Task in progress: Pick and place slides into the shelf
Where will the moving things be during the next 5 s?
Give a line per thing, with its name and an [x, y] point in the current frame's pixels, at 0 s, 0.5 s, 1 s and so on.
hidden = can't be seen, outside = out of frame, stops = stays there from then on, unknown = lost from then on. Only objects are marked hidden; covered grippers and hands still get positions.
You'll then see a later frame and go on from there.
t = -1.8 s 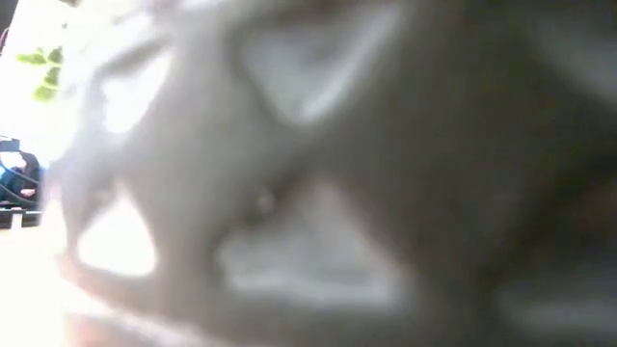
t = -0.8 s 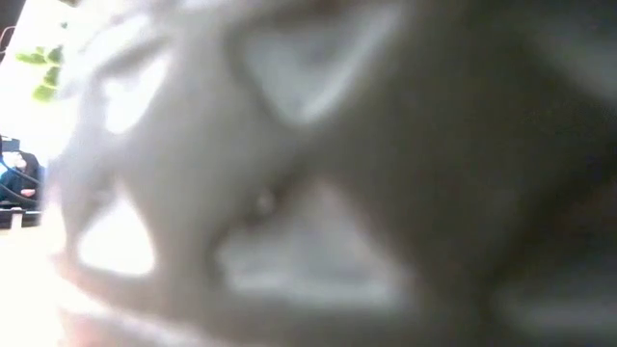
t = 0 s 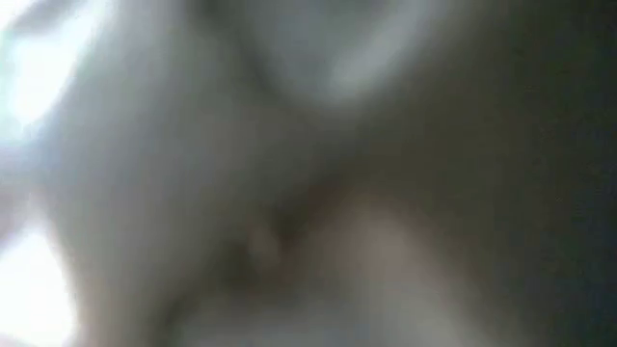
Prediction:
gray plant pot with triangle pattern: [320, 177] [324, 170] [312, 172] stops

